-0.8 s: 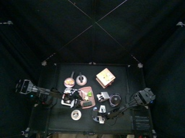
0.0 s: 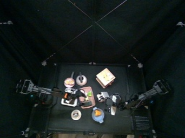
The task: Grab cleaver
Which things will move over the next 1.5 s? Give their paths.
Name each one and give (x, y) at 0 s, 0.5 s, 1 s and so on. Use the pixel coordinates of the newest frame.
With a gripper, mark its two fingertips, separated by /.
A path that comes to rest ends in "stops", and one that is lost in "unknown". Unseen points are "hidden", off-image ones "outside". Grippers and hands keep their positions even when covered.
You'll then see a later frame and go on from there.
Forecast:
robot's left gripper: (87, 97)/(86, 104) (92, 93)/(93, 100) (98, 90)/(99, 97) (99, 89)/(100, 95)
robot's right gripper: (104, 108)/(105, 100) (108, 98)/(110, 92) stops

